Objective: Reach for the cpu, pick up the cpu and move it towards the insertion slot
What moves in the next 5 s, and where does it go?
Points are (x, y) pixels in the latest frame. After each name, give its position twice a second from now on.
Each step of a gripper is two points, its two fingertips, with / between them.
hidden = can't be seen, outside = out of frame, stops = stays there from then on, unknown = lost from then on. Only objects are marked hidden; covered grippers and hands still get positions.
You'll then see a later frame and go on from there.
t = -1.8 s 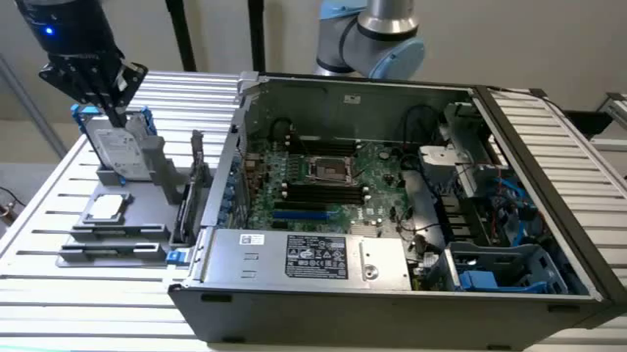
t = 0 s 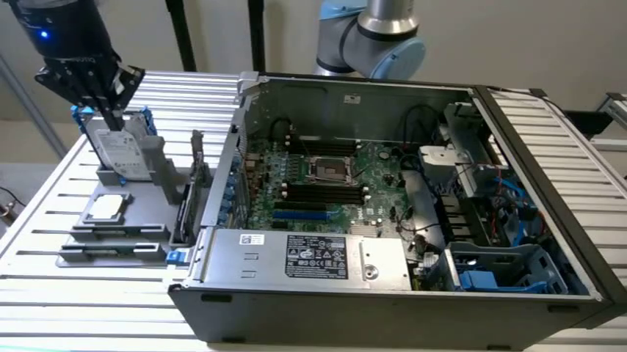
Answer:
black two-finger gripper: (114, 129)/(120, 128) (102, 136)/(108, 135) (90, 141)/(96, 140) (79, 146)/(85, 145) (75, 146)/(85, 145) (70, 146)/(85, 145) (65, 146)/(85, 145) (61, 146)/(85, 146) (52, 146)/(91, 147) (48, 150)/(95, 150) (50, 156)/(97, 157)

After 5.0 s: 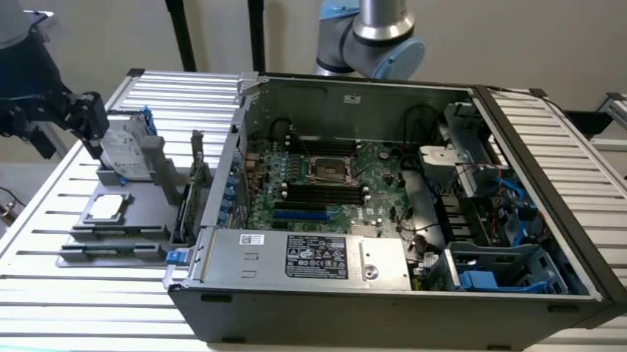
black two-finger gripper: (50, 156)/(97, 157) (53, 161)/(99, 162) (56, 165)/(102, 166) (59, 169)/(104, 170) (62, 173)/(107, 174) (65, 178)/(109, 179) (68, 182)/(111, 183) (71, 186)/(114, 186) (73, 189)/(116, 189) (76, 193)/(118, 193) (78, 197)/(120, 197)

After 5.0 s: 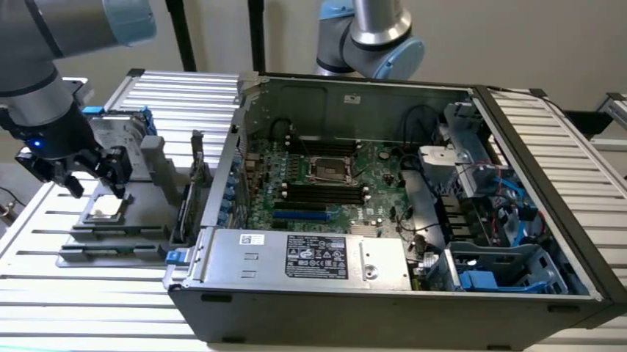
black two-finger gripper: (78, 197)/(120, 197) (80, 199)/(121, 199) (82, 202)/(123, 202) (83, 203)/(124, 203) (84, 204)/(124, 204) (85, 205)/(124, 205) stops

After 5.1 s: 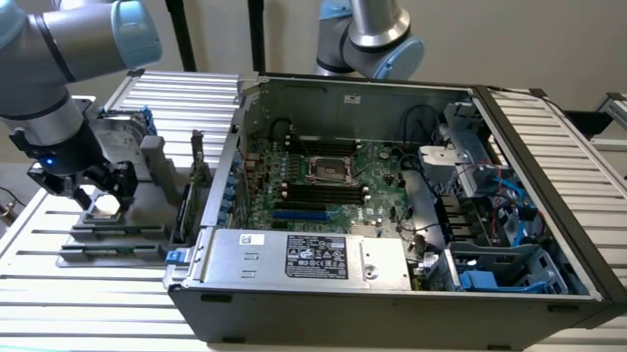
square silver CPU: (107, 206) (107, 206) (107, 206) (107, 206) (107, 206) (106, 204) (104, 201) (98, 193) (92, 184) (87, 175) (86, 166)
black two-finger gripper: (87, 208)/(125, 209) (88, 209)/(125, 209) (93, 210)/(123, 210) (94, 210)/(122, 210) (94, 210)/(122, 210) (93, 208)/(121, 208) (91, 205)/(120, 205) (85, 197)/(115, 197) (79, 188)/(109, 188) (73, 179)/(105, 179) (71, 169)/(104, 169)

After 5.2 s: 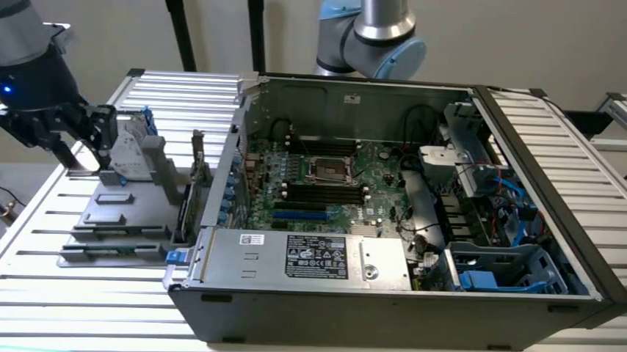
square silver CPU: (86, 162) (93, 151) (100, 140) (110, 128) (122, 116) (135, 103) (149, 94) (164, 87) (184, 86) (203, 86) (222, 85)
black two-finger gripper: (71, 165)/(104, 165) (77, 154)/(112, 154) (83, 143)/(121, 143) (92, 130)/(132, 132) (103, 118)/(144, 120) (115, 105)/(156, 108) (129, 95)/(171, 98) (144, 87)/(187, 91) (164, 87)/(206, 91) (183, 87)/(225, 90) (203, 87)/(244, 90)

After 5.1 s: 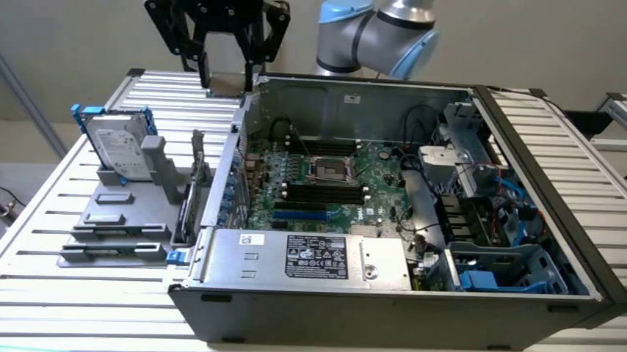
square silver CPU: (226, 85) (247, 87) (265, 89) (283, 91) (295, 90) (307, 88) (318, 87) (326, 85) (333, 84) stops
black two-finger gripper: (207, 87)/(248, 90) (226, 90)/(267, 93) (245, 92)/(285, 95) (264, 94)/(302, 97) (277, 93)/(314, 95) (290, 91)/(325, 93) (302, 89)/(335, 91) (311, 87)/(343, 89) (317, 86)/(349, 89) stops

